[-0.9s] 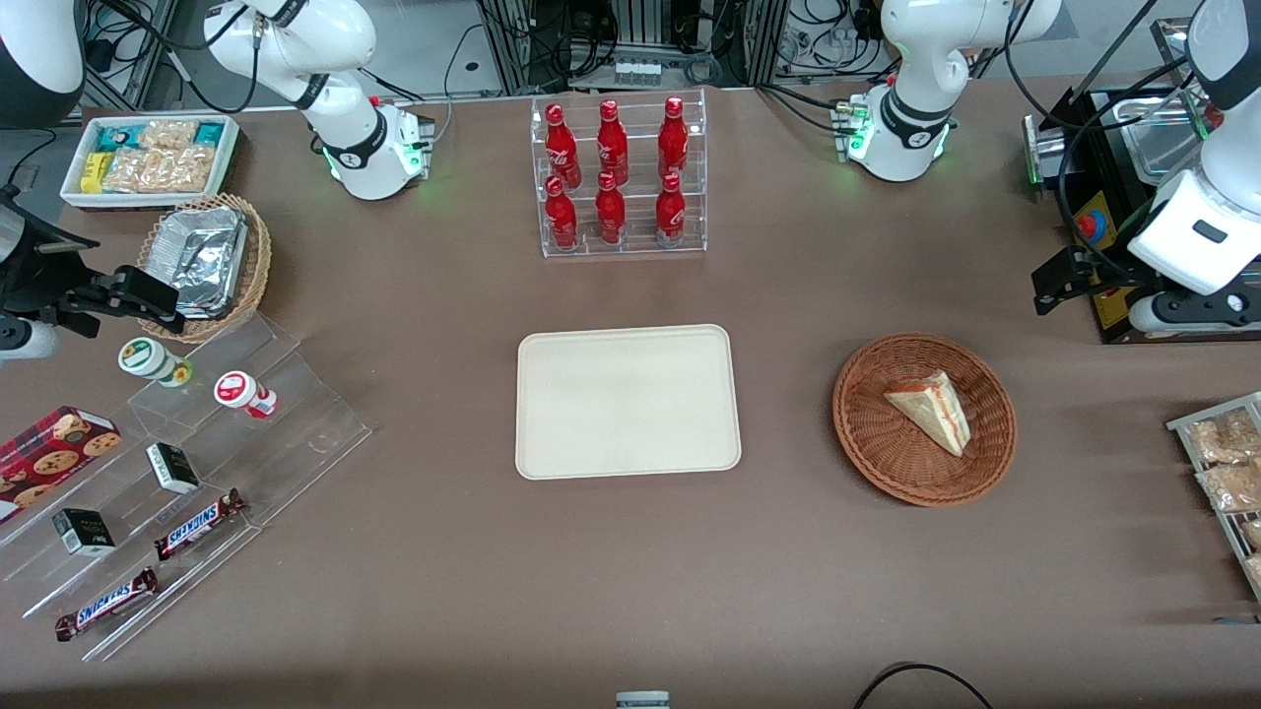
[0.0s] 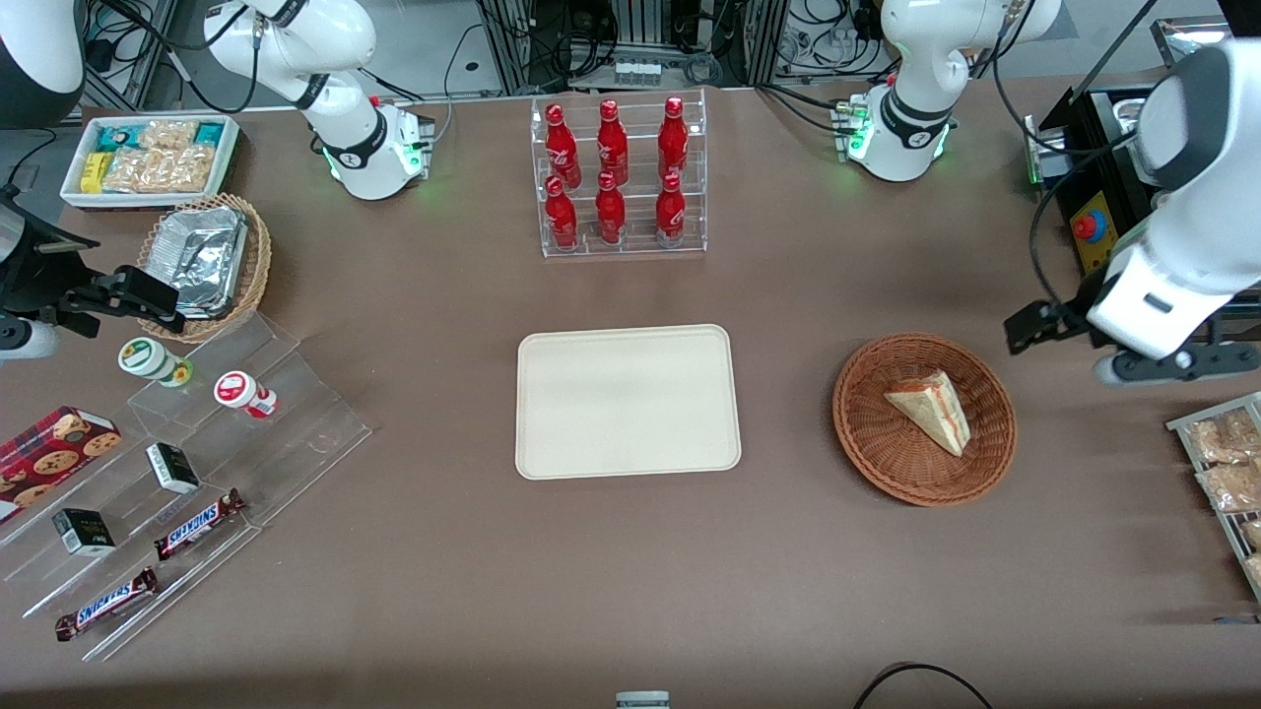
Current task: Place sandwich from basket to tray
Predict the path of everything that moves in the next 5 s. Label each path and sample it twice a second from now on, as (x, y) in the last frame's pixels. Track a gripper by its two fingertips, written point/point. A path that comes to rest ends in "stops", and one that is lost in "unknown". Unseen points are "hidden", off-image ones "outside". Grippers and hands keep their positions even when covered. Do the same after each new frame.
triangular sandwich: (932, 410) (932, 410) (932, 410) (932, 410) (932, 410) (930, 417) (932, 423) (821, 423) (748, 413) (678, 402) (627, 394)
gripper: (1014, 348)/(1089, 340) (962, 394)/(1020, 370) (938, 400)/(981, 367) (922, 408)/(959, 373) (914, 415)/(948, 381) (920, 412)/(933, 399) (926, 408)/(935, 402) (808, 393)/(819, 389) (710, 392)/(721, 389) (644, 381)/(655, 380) (621, 373)/(630, 373)

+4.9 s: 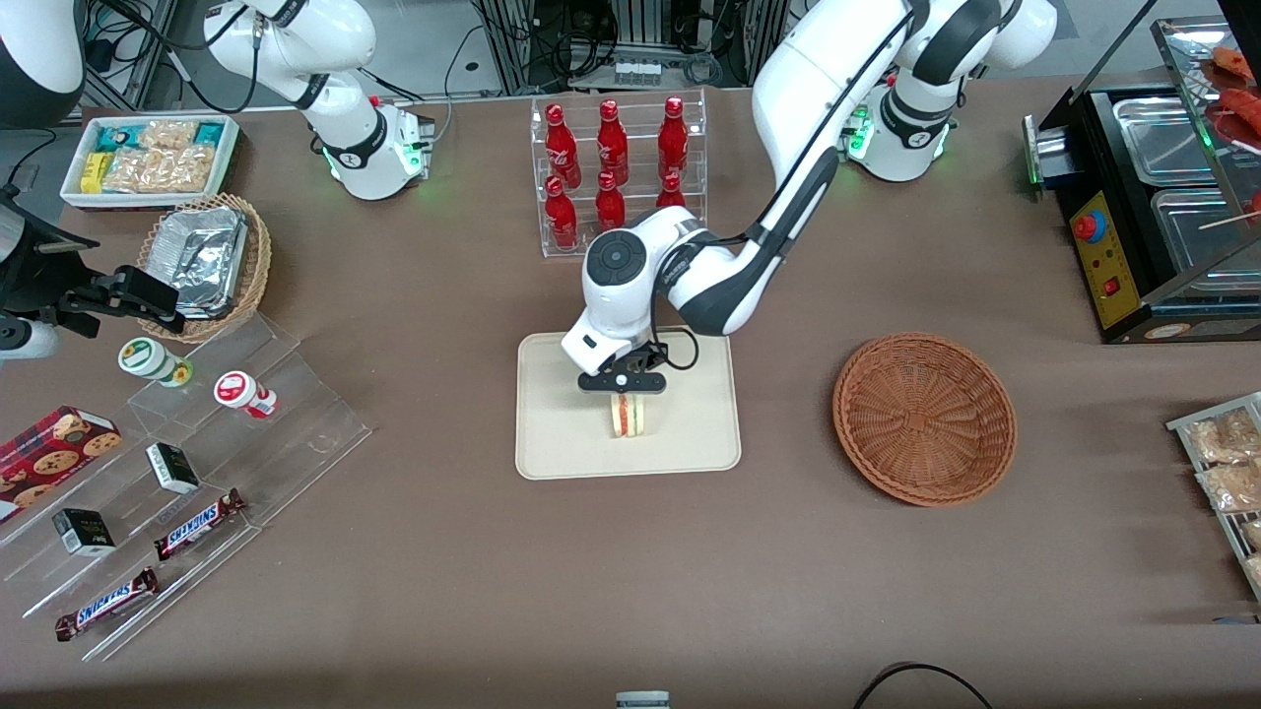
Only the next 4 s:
gripper: (622, 374)/(631, 374) (616, 374)/(637, 374) (589, 378)/(646, 375) (685, 384)/(750, 366) (817, 386)/(885, 363) (945, 358)/(1022, 347) (1017, 309)/(1096, 311) (1029, 296)/(1111, 301) (1051, 312)/(1135, 314)

